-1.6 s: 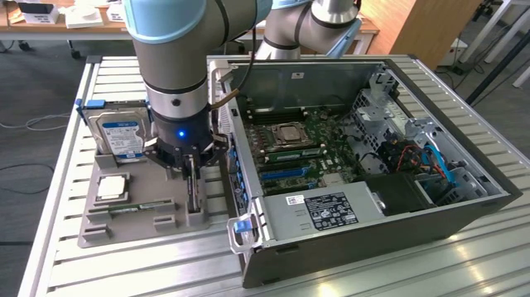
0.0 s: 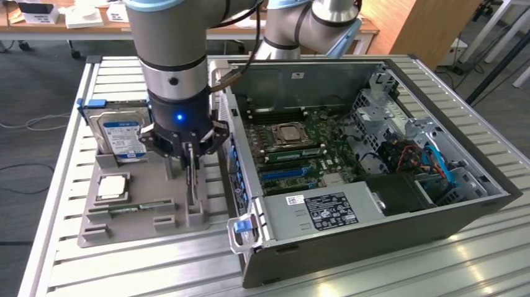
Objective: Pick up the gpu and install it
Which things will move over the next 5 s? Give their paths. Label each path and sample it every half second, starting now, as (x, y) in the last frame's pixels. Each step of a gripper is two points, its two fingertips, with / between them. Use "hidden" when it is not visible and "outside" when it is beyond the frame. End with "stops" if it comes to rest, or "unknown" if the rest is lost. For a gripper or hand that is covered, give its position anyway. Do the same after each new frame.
graphics card: (192, 170) (191, 162) (190, 154) (189, 146) (188, 138) (187, 128) (186, 118) (185, 109) (183, 100) (186, 97) (190, 95)
gripper: (196, 166)/(185, 167) (195, 160)/(185, 160) (194, 151)/(183, 152) (194, 142)/(182, 143) (193, 132)/(181, 133) (192, 121)/(180, 122) (191, 112)/(178, 112) (190, 103)/(177, 104) (190, 94)/(176, 94) (189, 88)/(175, 88) (190, 87)/(176, 88)

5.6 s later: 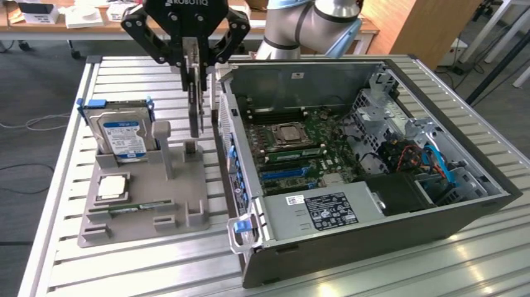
graphics card: (195, 93) (208, 92) (221, 91) (236, 91) (251, 90) (264, 89) (276, 89) (288, 88) (300, 88) (311, 87) (321, 87)
gripper: (200, 87)/(187, 87) (212, 86)/(199, 87) (224, 86)/(211, 86) (239, 85)/(226, 85) (254, 85)/(241, 85) (267, 84)/(255, 84) (279, 84)/(267, 84) (291, 83)/(279, 83) (302, 83)/(291, 83) (314, 82)/(303, 82) (325, 81)/(314, 81)

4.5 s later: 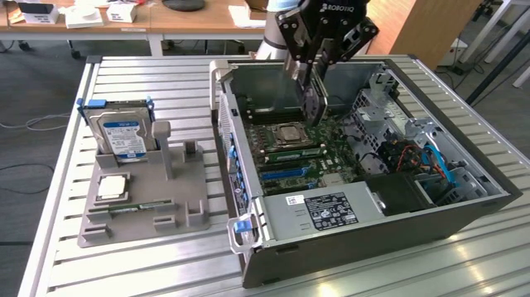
graphics card: (311, 87) (321, 87) (329, 86) (333, 86) stops
gripper: (314, 82)/(303, 82) (325, 81)/(314, 81) (333, 81)/(323, 81) (338, 81)/(328, 81) stops

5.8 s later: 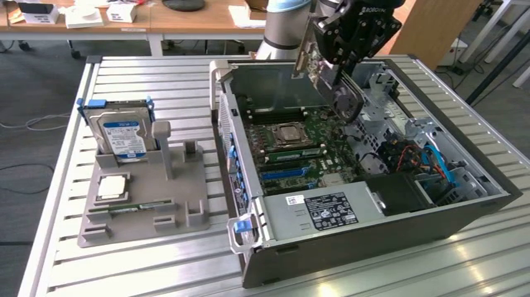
graphics card: (333, 84) (331, 84) (329, 83) (328, 83) (326, 83) (325, 83) (323, 83) stops

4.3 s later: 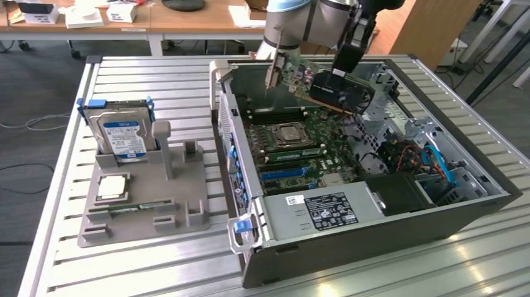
graphics card: (320, 84) (320, 85) (319, 86) (319, 87) (318, 87) (318, 88) (318, 89) (317, 89) (317, 89) (317, 90) (315, 94)

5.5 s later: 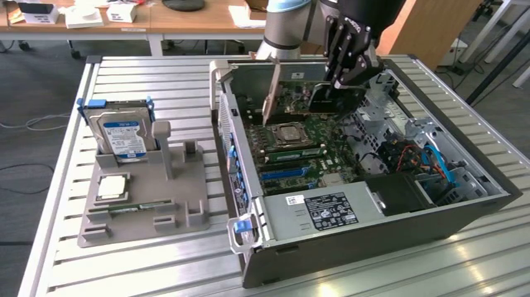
graphics card: (314, 98) (313, 102) (311, 106) (310, 110) (309, 112) (308, 115) (307, 119) (306, 123) (304, 127) (303, 131) (302, 134)
gripper: (327, 89)/(331, 96) (325, 94)/(329, 101) (324, 98)/(327, 105) (322, 102)/(326, 110) (321, 104)/(325, 112) (321, 106)/(324, 114) (319, 111)/(323, 118) (318, 115)/(321, 122) (317, 119)/(320, 126) (315, 123)/(319, 130) (314, 127)/(317, 134)

